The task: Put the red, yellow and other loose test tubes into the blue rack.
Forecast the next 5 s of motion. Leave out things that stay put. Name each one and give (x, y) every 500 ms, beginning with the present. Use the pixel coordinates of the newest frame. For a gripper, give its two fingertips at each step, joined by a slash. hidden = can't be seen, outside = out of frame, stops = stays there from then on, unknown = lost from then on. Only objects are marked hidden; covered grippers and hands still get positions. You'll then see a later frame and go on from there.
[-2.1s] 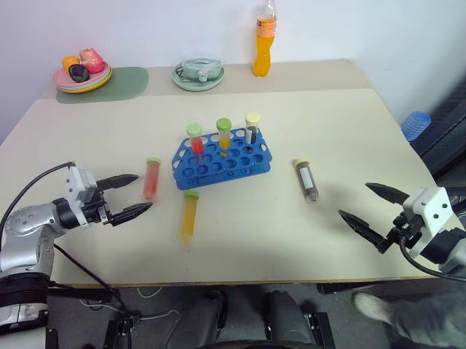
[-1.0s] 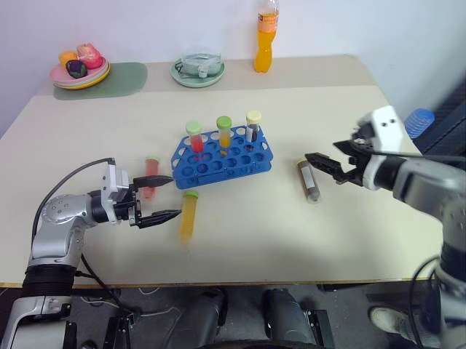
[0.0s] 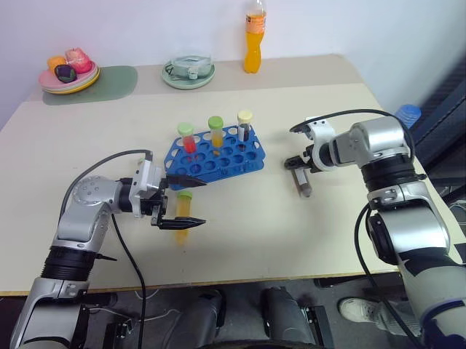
brown test tube with cream cap: (301, 176) (304, 178) (276, 165) (241, 137) (240, 133) (241, 137) (240, 140) (241, 143) (243, 147) (245, 149) (246, 149)
yellow test tube with green cap: (183, 217) (181, 217) (182, 217) (181, 216) (178, 217) (175, 218) (173, 219) (174, 219) (175, 218) stops
left gripper: (208, 184)/(207, 221) (207, 186)/(207, 224) (203, 186)/(205, 221) (196, 183)/(202, 217) (194, 183)/(202, 216) (193, 184)/(202, 217) (193, 185)/(202, 219) (181, 167)/(193, 191) (161, 135)/(178, 143) (155, 142)/(170, 140) (167, 187)/(175, 187)
right gripper: (297, 163)/(285, 165) (297, 162)/(285, 170) (271, 145)/(256, 158) (245, 113)/(225, 124) (248, 111)/(227, 118) (249, 117)/(229, 123) (247, 122)/(228, 127) (257, 126)/(236, 137) (272, 132)/(249, 153) (283, 137)/(260, 164) (284, 146)/(265, 177)

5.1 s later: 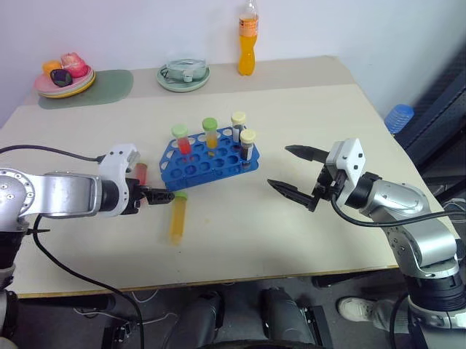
brown test tube with cream cap: (247, 149) (252, 149) (254, 150) (256, 150) (256, 150) (256, 150) (256, 150) (256, 150) (257, 150) (261, 150) (262, 150)
yellow test tube with green cap: (178, 217) (182, 217) (182, 216) (181, 219) (186, 225) (189, 225) (189, 225) (184, 225) (174, 225) (182, 221) (178, 205)
red test tube with pale green cap: (140, 182) hidden hidden hidden (149, 178) (149, 178) (148, 178) (148, 178) (149, 178) (152, 179) (154, 178)
left gripper: (169, 196)/(175, 196) (179, 192)/(189, 193) (180, 191)/(192, 192) (171, 196)/(182, 196) (164, 202)/(173, 203) (173, 201)/(183, 202) (181, 204)/(191, 206) (181, 208)/(194, 213) (177, 209)/(188, 212) (184, 208)/(193, 210) (184, 191)/(193, 192)
right gripper: (285, 148)/(267, 180) (282, 167)/(271, 205) (281, 184)/(275, 227) (282, 186)/(277, 230) (282, 184)/(277, 227) (280, 184)/(276, 227) (278, 185)/(273, 227) (276, 187)/(271, 228) (275, 188)/(271, 230) (274, 187)/(270, 229) (275, 184)/(271, 226)

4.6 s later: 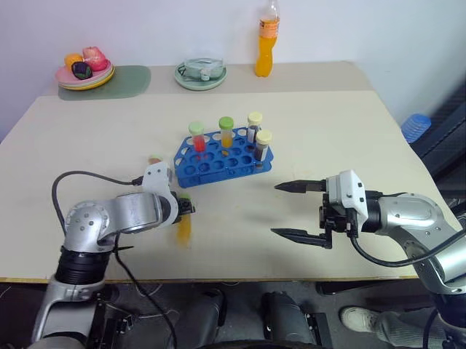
yellow test tube with green cap: (184, 220) (177, 202) (182, 137) (213, 141) (231, 145) (238, 143) (237, 146) (235, 151) (234, 155) stops
left gripper: (186, 207)/(195, 209) (184, 187)/(193, 188) (182, 121)/(197, 128) (208, 125)/(226, 133) (226, 132)/(243, 139) (234, 129)/(251, 135) (232, 133)/(249, 139) (231, 135)/(251, 147) (210, 113)/(240, 129) (165, 97)/(191, 106) (150, 131)/(165, 142)
right gripper: (274, 187)/(270, 229) (275, 183)/(271, 225) (276, 180)/(271, 221) (277, 175)/(270, 216) (281, 174)/(272, 213) (289, 178)/(278, 215) (292, 180)/(280, 217) (293, 182)/(280, 219) (291, 181)/(278, 217) (282, 178)/(270, 214) (273, 181)/(264, 217)

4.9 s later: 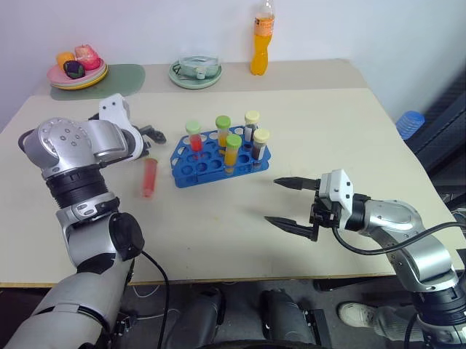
red test tube with pale green cap: (149, 177) (148, 176) (147, 176) (156, 164) (183, 141) (208, 147) (205, 147) (203, 151) stops
left gripper: (151, 128)/(165, 140) (148, 143)/(163, 151) (146, 159)/(160, 161) (154, 153)/(168, 157) (178, 131)/(193, 141) (204, 140)/(219, 148) (200, 141)/(216, 148) (197, 145)/(216, 155) (197, 145)/(222, 164) (196, 144)/(219, 158) (192, 149)/(217, 154)
right gripper: (273, 181)/(264, 217) (275, 182)/(264, 218) (276, 183)/(265, 218) (277, 183)/(266, 218) (281, 181)/(270, 216) (290, 180)/(279, 215) (295, 180)/(283, 215) (297, 181)/(284, 215) stops

